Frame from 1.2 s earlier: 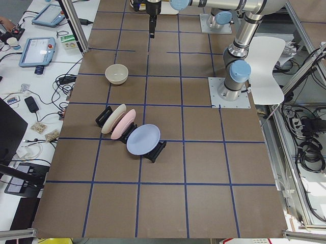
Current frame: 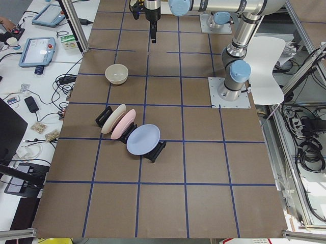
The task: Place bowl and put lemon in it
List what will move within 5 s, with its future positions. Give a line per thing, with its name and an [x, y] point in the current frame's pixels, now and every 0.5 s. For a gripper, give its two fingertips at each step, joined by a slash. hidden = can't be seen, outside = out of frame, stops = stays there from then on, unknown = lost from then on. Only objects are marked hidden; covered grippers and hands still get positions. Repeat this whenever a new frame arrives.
cream bowl: [117, 74] [117, 74] [117, 74] [117, 74] [117, 74] [124, 65] [138, 50] [145, 45] stops
yellow lemon: hidden hidden [143, 2] [143, 2] [143, 2] hidden hidden [139, 3] [139, 9] hidden hidden
right gripper: [154, 43]/[154, 40] [130, 64]/[131, 61] [108, 84]/[109, 81] [112, 91]/[112, 87] [114, 86]/[115, 83] [123, 74]/[123, 72] [136, 57]/[137, 55] [143, 53]/[144, 51] [143, 55]/[144, 52] [142, 54]/[142, 50] [144, 51]/[144, 48]
left gripper: outside outside outside outside [142, 4]/[142, 1] outside outside [139, 6]/[139, 2] [139, 12]/[139, 8] [141, 22]/[141, 17] [143, 34]/[143, 29]

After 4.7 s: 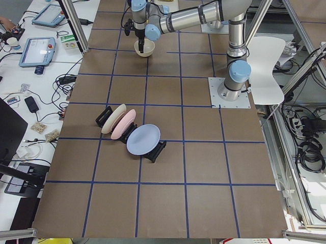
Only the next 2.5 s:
right gripper: [141, 53]/[142, 49] [145, 50]/[146, 47] [149, 47]/[149, 44] [150, 46]/[150, 43] [150, 45]/[150, 41] [150, 44]/[150, 40]
left gripper: [142, 26]/[143, 21] [144, 39]/[144, 34] [145, 51]/[145, 45] outside outside outside

